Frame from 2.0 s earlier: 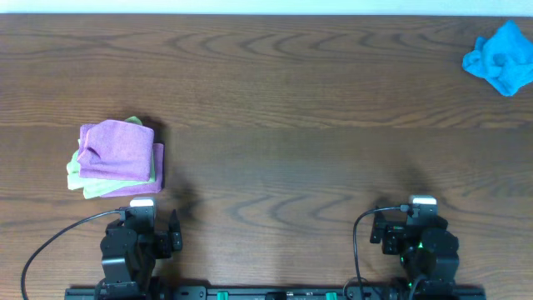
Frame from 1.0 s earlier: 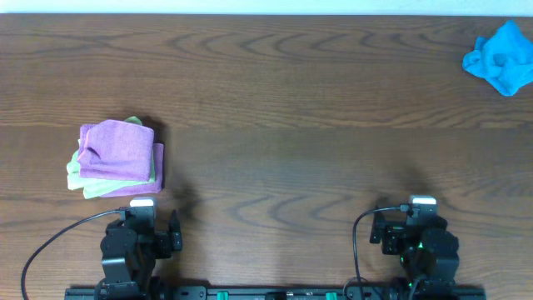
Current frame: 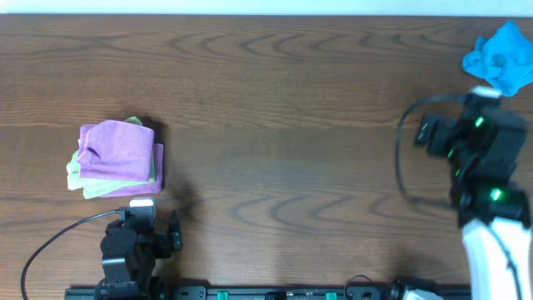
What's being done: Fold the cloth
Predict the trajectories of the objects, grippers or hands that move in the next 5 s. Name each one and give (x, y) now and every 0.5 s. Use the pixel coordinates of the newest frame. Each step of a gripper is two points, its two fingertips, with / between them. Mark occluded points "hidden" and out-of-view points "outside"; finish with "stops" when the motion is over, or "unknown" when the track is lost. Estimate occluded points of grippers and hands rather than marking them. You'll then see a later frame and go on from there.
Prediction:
blue cloth: (501, 58) (501, 58) (501, 58) (501, 58) (501, 58) (502, 58) (503, 59) (483, 68) (434, 96) (358, 94) (322, 105)
robot's right gripper: (430, 111)/(481, 120) (507, 62)/outside (517, 60)/outside (518, 54)/outside (509, 56)/outside (508, 74)/outside (513, 86)/(513, 86) (492, 75)/(492, 75) (453, 90)/(453, 90) (355, 91)/(355, 91) (321, 123)/(321, 123)

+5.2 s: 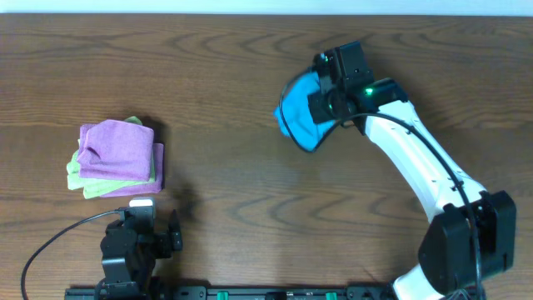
blue cloth: (307, 109) (273, 91) (276, 90) (276, 90) (276, 90) (276, 90) (276, 90) (286, 94) (300, 99) (287, 104) (274, 109)
robot's left gripper: (133, 215)/(174, 213) (133, 215)/(174, 213) (133, 215)/(174, 213) (133, 215)/(174, 213) (129, 216)/(171, 212) (132, 216)/(173, 211) (151, 215)/(187, 208) (162, 213)/(194, 206) (161, 199)/(193, 191) (157, 170)/(191, 161) (159, 165)/(193, 157)
robot's right gripper: (319, 100)/(319, 100) (291, 95)/(291, 95) (282, 84)/(318, 72) (307, 37)/(343, 30) (285, 44)/(315, 43) (278, 58)/(305, 61) (285, 61)/(298, 62) (292, 67)/(292, 67) (298, 70)/(298, 70) (253, 86)/(253, 86) (243, 68)/(243, 68)

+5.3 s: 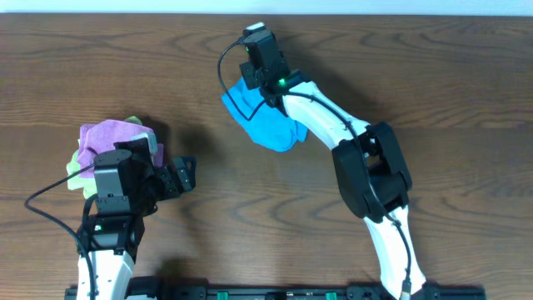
blue cloth: (266, 112) (285, 95) (285, 95) (285, 95) (285, 95) (285, 95) (285, 95) (286, 95) (293, 97) (311, 106) (341, 113)
robot's left gripper: (159, 168)/(193, 160) (168, 169)/(202, 163) (170, 165)/(204, 155) (190, 138)/(226, 128) (186, 145)/(222, 134) (181, 146)/(218, 135) (180, 146)/(217, 135) (180, 146)/(217, 135) (182, 146)/(218, 135) (187, 147)/(222, 136) (190, 148)/(225, 136)
robot's right gripper: (260, 57)/(260, 57) (295, 43)/(315, 40) (281, 41)/(315, 36) (329, 80)/(359, 89) (285, 118)/(312, 120) (288, 126)/(310, 127) (288, 127)/(305, 129) (305, 130)/(305, 130) (331, 121)/(331, 121) (366, 117)/(367, 117) (410, 102)/(413, 103)

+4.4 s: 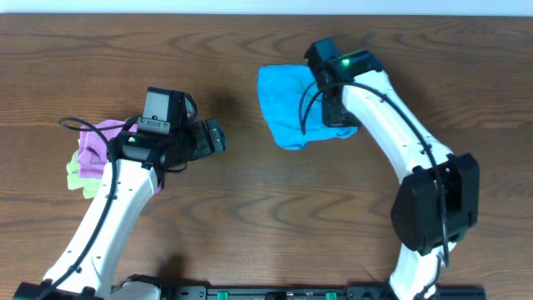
blue cloth: (306, 104) (335, 112) (359, 118) stops
robot's left gripper: (187, 147)/(222, 135) (189, 148)/(224, 136) (195, 149)/(229, 137) (225, 156)/(257, 141) (311, 151)/(312, 151) (347, 162)/(348, 162) (324, 139)/(324, 139) (295, 150)/(296, 150) (295, 145)/(296, 145) (289, 141)/(289, 141) (278, 132)/(279, 132)
robot's right gripper: (356, 119)/(356, 119) (408, 107)/(410, 107) (397, 94)/(426, 101) (419, 120)/(449, 130) (413, 121)/(440, 130) (403, 123)/(426, 131) (379, 133)/(381, 133) (359, 163)/(359, 163) (354, 161)/(354, 161) (358, 158)/(358, 158) (358, 167)/(358, 167)

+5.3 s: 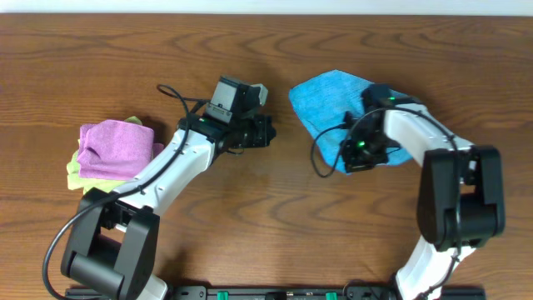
blue cloth: (359, 122) (346, 130) stops
robot's left gripper: (273, 132)/(273, 132) (247, 120)/(247, 120) (227, 121)/(245, 117) (230, 138)/(259, 126) (258, 158)/(286, 141) (274, 186)/(295, 162) (272, 187)/(292, 159) (279, 185)/(298, 157) (294, 181)/(311, 153) (299, 176)/(311, 158) (305, 171)/(306, 170)
robot's right gripper: (344, 171)/(344, 171) (286, 185)/(286, 185) (263, 181)/(263, 180) (364, 139)/(396, 150) (395, 193)/(426, 213) (413, 182)/(439, 207) (413, 177)/(436, 203) (413, 177)/(435, 203) (412, 176)/(434, 202) (411, 177)/(433, 204) (409, 178)/(430, 205)

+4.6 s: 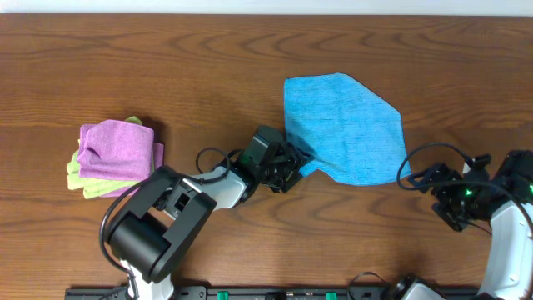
blue cloth: (343, 132) (343, 132) (343, 132) (339, 131) (336, 131) (334, 132) (331, 133) stops
robot's left gripper: (301, 174)/(311, 159) (305, 171)/(305, 170) (302, 168)/(302, 167) (297, 166)/(298, 166) (291, 163)/(292, 163) (291, 164)/(291, 164) (280, 166)/(280, 165) (270, 167)/(271, 167) (261, 169)/(274, 159) (267, 155)/(278, 146) (275, 157)/(285, 149)
robot's right gripper: (410, 178)/(432, 205) (408, 178)/(429, 204) (404, 184)/(424, 207) (398, 171)/(416, 192) (380, 160)/(396, 179) (386, 178)/(387, 179) (381, 180)/(381, 180) (381, 178)/(381, 178) stops

